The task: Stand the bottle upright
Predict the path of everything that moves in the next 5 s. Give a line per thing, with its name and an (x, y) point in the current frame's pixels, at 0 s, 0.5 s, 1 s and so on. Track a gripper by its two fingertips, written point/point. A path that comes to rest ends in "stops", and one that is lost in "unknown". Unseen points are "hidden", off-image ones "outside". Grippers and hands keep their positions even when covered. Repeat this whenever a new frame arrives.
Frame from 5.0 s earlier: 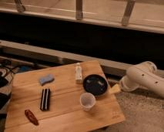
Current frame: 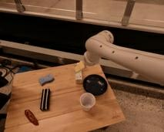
robot's right gripper: (77, 72)/(95, 63) (69, 69)/(86, 59) (74, 70)/(91, 59) (65, 63)/(82, 54) (58, 54)/(75, 49) (58, 55)/(74, 48) (59, 56)/(76, 51) (73, 55)/(90, 53) (74, 57)/(90, 56) (73, 59)/(88, 57) (72, 61)/(88, 58)

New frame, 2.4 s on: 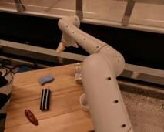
robot's right gripper: (58, 54)/(75, 48) (58, 57)/(75, 51) (71, 55)/(89, 53) (75, 56)/(91, 56) (72, 58)/(88, 56) (71, 61)/(87, 58) (72, 63)/(87, 59) (73, 63)/(89, 60) (74, 64)/(89, 62) (73, 66)/(88, 65) (74, 66)/(89, 65)

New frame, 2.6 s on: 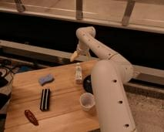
robot's right gripper: (72, 61)/(88, 58) (72, 63)/(87, 59) (73, 63)/(89, 61) (74, 64)/(89, 63) (73, 66)/(88, 65) (74, 67)/(88, 65) (72, 66)/(86, 65) (69, 66)/(83, 64) (72, 67)/(80, 66) (76, 66)/(77, 66) (77, 66)/(78, 66)

